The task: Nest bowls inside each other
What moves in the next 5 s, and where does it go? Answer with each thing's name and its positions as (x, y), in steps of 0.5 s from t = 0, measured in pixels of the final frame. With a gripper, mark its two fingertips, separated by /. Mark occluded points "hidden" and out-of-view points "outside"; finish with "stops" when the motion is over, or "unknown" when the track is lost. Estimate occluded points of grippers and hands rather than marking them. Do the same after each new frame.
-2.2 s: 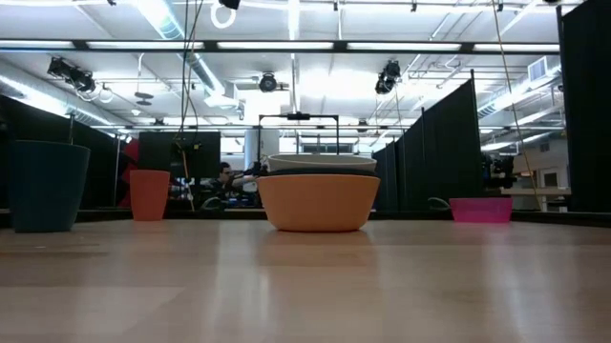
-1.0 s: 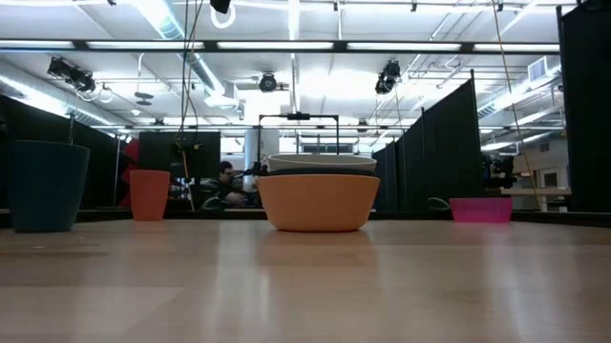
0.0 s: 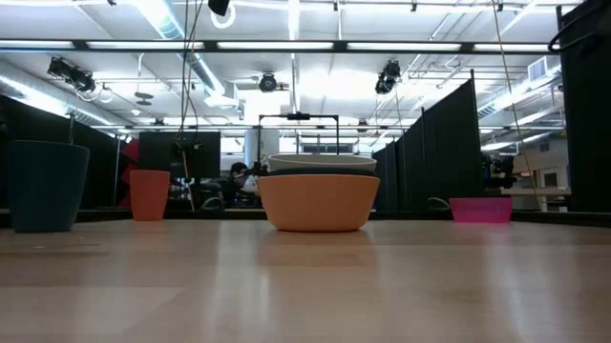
red bowl: hidden hidden hidden hidden hidden hidden hidden (558, 2) (483, 14) (406, 33) (353, 52)
robot's right gripper: outside outside outside outside outside outside outside (539, 12)/(539, 12) (446, 44)/(446, 44) (396, 42)/(396, 42) (352, 63)/(352, 63)

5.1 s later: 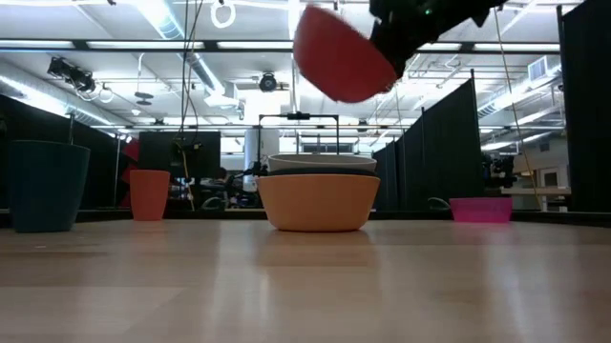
red bowl: (344, 55) (340, 100) (330, 130) (331, 144) (335, 148) (335, 154) (331, 162) stops
robot's right gripper: (347, 69)/(347, 69) (341, 106)/(341, 106) (332, 137)/(332, 137) (335, 144)/(335, 144) (340, 147)/(340, 147) (335, 163)/(335, 164) (328, 152)/(329, 155) (329, 109)/(331, 115) (359, 29)/(360, 37) outside (451, 31)/(452, 34)

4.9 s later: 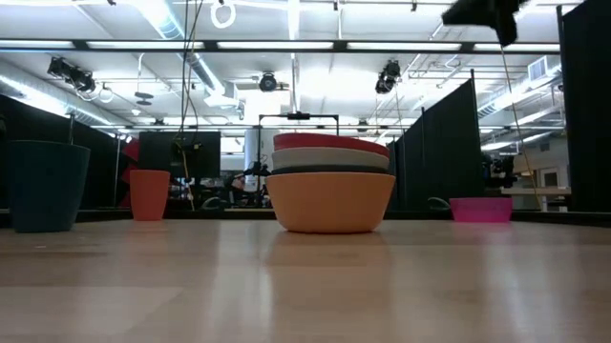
small pink bowl: (481, 210) (481, 210) (481, 210) (481, 210) (481, 210) (481, 210) (481, 210) (481, 210) (482, 209) (488, 204) (496, 198)
robot's left gripper: outside (234, 2)/outside (210, 19)/(222, 14) (207, 22)/(220, 17) (211, 23)/(223, 17) (213, 24)/(224, 18) stops
robot's right gripper: (444, 19)/(446, 23) (472, 64)/(475, 66) (493, 100)/(497, 102) (494, 135)/(500, 136) (480, 149)/(502, 151) (473, 177)/(494, 176) (476, 194)/(496, 189) (481, 202)/(499, 196) (485, 203)/(495, 200) (491, 212)/(495, 211) (485, 208)/(485, 208)

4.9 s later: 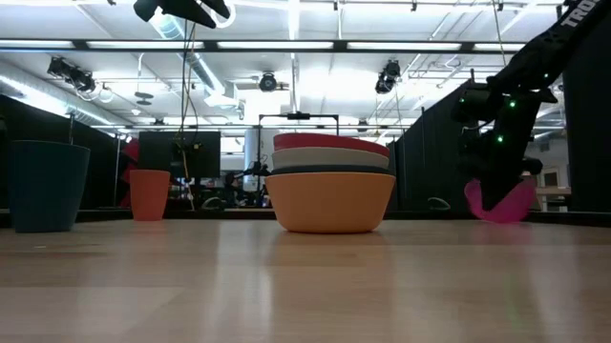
orange bowl: (330, 203) (330, 203) (330, 203) (330, 203) (330, 203) (330, 203) (335, 203) (343, 203) stops
dark blue bowl: (330, 194) (330, 194) (330, 194) (330, 194) (330, 194) (330, 194) (335, 194) (344, 194) stops
gray bowl: (330, 177) (330, 177) (330, 177) (330, 177) (330, 177) (330, 177) (336, 178) (345, 178) stops
red bowl: (330, 163) (330, 163) (330, 163) (330, 163) (330, 163) (330, 163) (336, 164) (345, 164) stops
small pink bowl: (500, 198) (479, 199) (430, 135) (392, 99) (370, 104) (349, 109) (345, 119) (354, 134) (357, 139) hidden hidden
robot's left gripper: (216, 25)/(228, 17) (216, 25)/(228, 17) (216, 25)/(227, 17) (217, 25)/(228, 16) (220, 20)/(231, 11) (221, 18)/(233, 9) (223, 18)/(234, 8) (224, 18)/(234, 8) (224, 18)/(235, 8) (225, 17)/(236, 7) (230, 8)/outside
robot's right gripper: (486, 209)/(487, 208) (464, 190)/(465, 190) (415, 126)/(415, 126) (374, 26)/(374, 26) (353, 20)/(353, 20) (339, 45)/(339, 45) (343, 98)/(343, 98) (348, 113)/(348, 113) (347, 111)/(349, 116) (343, 115)/(347, 129) outside

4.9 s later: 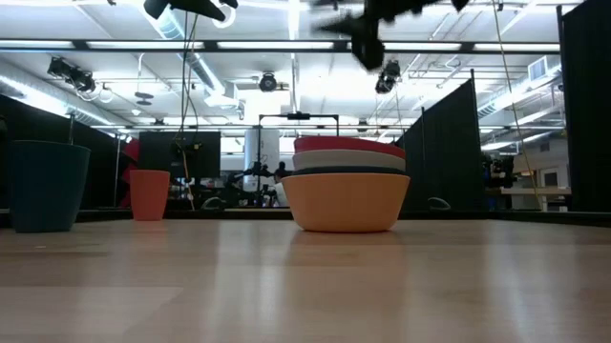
robot's left gripper: (229, 10)/outside outside outside outside (150, 62)/(155, 50) (65, 91)/(66, 84) (45, 114)/(45, 107) (33, 129)/(39, 129) (32, 137)/(44, 140) (34, 144)/(47, 147) (42, 146)/(46, 147)
robot's right gripper: outside/(318, 20) outside outside outside outside outside outside outside outside outside outside

